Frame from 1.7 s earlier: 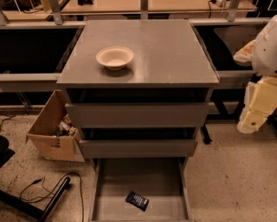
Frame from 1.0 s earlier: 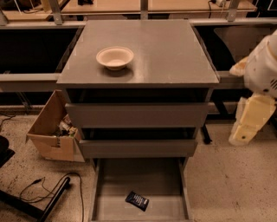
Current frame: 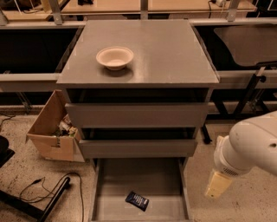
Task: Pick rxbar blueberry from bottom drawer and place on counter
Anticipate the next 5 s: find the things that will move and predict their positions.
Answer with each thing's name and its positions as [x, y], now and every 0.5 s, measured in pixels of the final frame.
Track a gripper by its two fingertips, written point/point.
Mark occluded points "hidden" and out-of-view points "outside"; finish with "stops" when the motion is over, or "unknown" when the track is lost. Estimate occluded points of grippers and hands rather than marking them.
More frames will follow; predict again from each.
robot gripper: [210, 196]/[220, 139] [198, 197]/[208, 143] [185, 198]/[196, 147] [171, 200]/[182, 153] [161, 202]/[173, 160] [157, 203]/[168, 164] [152, 204]/[162, 170] [146, 205]/[155, 176] [140, 209]/[150, 181] [135, 213]/[144, 186] [132, 213]/[141, 189]

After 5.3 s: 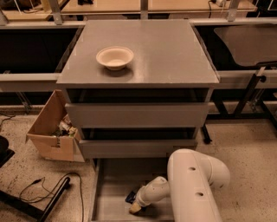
dark blue RXBAR snack bar: [137, 201] [137, 201] [138, 200] [140, 200] [140, 203] [134, 196] [130, 186] [135, 166] [139, 156] [136, 146] [132, 118]
robot gripper: [132, 211]/[141, 191] [132, 210]/[140, 192] [133, 207]/[139, 194] [135, 204]/[138, 197] [135, 205]/[138, 199] [128, 198]/[132, 189] [123, 189]/[127, 176] [128, 169]/[133, 156] [132, 158]/[136, 147] [128, 148]/[133, 138] [122, 119]/[126, 111]

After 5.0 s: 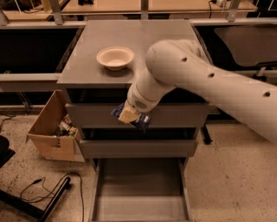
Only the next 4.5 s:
dark blue RXBAR snack bar: [132, 118] [135, 74] [146, 44] [144, 39] [148, 34] [159, 40] [169, 47] [176, 59] [175, 60] [174, 62]
robot gripper: [122, 119]/[126, 111] [124, 74]/[128, 65] [135, 44]/[139, 35] [133, 38]/[138, 29] [138, 33]/[142, 25] [148, 39]/[153, 32] [159, 45]/[163, 39] [166, 56]/[170, 49] [165, 57]/[168, 49] [164, 59]/[167, 49]

